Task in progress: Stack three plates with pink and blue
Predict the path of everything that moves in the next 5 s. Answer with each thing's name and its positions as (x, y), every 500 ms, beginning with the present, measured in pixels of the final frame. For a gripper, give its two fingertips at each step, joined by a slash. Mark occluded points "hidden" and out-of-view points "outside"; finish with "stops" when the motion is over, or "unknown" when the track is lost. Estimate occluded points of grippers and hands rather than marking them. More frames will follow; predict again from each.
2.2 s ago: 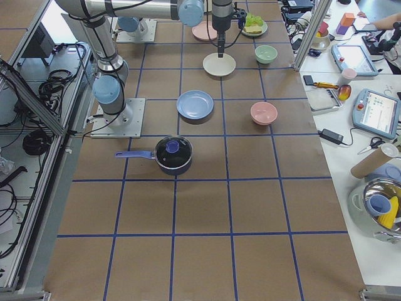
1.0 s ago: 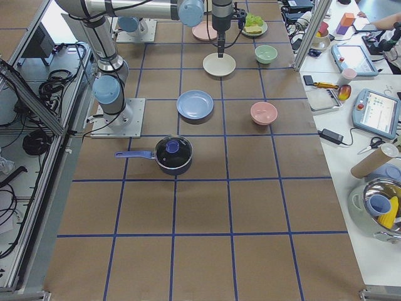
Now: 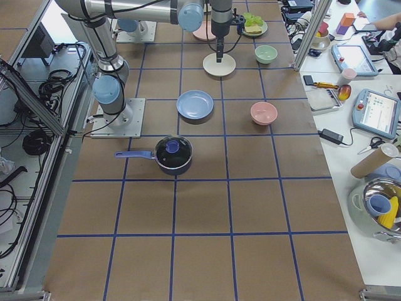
blue plate: (195, 104) (195, 104) (195, 104) (195, 104) (195, 104) (195, 104) (195, 104) (195, 104) (197, 103) (202, 100) (208, 96)
pink plate: (207, 31) (207, 31) (207, 31) (207, 31) (207, 31) (207, 31) (207, 31) (207, 30) (208, 29) (213, 25) (221, 21)
robot's left gripper: outside/(211, 6) (212, 11)/(211, 20) (207, 19)/(207, 27) (206, 25)/(206, 31) (205, 29)/(206, 35) (206, 31)/(206, 36) (206, 33)/(206, 38) (207, 36)/(208, 40) (209, 37)/(209, 38) (212, 35)/(212, 35) (221, 26)/(221, 27)
robot's right gripper: (219, 49)/(219, 63) (216, 71)/(215, 85) (206, 91)/(205, 104) (199, 102)/(199, 115) (196, 108)/(195, 120) (196, 112)/(195, 122) (196, 114)/(195, 121) (195, 118)/(195, 118) (198, 116)/(198, 116) (204, 112)/(204, 113) (209, 109)/(209, 109)

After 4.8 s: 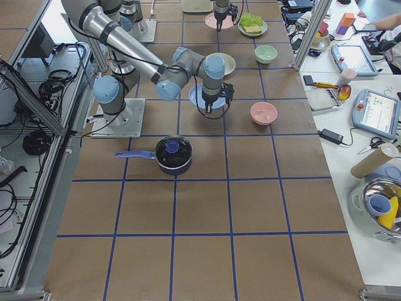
pink plate: (219, 20) (223, 23) (227, 26) (227, 33) (223, 43) (220, 51) (219, 55) (219, 58) (219, 60) (219, 62) (219, 63)
robot's left gripper: (217, 30)/(217, 30) (226, 22)/(225, 23) (228, 31)/(228, 31) (226, 43)/(226, 44) (222, 52)/(222, 53) (221, 59)/(221, 60) (218, 64)/(218, 65) (217, 67)/(217, 68) (218, 69)/(218, 69) (219, 69)/(219, 70) (220, 64)/(220, 70)

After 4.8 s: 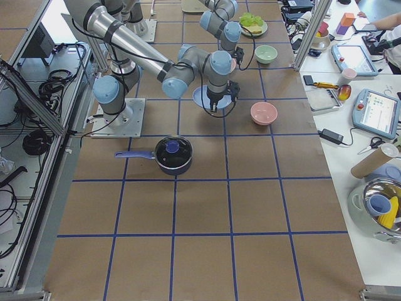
blue plate: (211, 97) (215, 91) (219, 86) (220, 73) (222, 62) stops
robot's left gripper: (220, 67)/(219, 70) (222, 53)/(222, 64) (230, 24)/(231, 37) (232, 2)/(233, 15) outside/(227, 1) outside outside outside outside stops
robot's right gripper: (212, 110)/(212, 110) (214, 107)/(214, 108) (217, 98)/(217, 99) (222, 81)/(221, 81) (218, 70)/(217, 71) (214, 68)/(214, 69) (216, 66)/(215, 69) (226, 59)/(223, 69) (228, 48)/(227, 60) (219, 40)/(221, 52) (217, 37)/(220, 50)

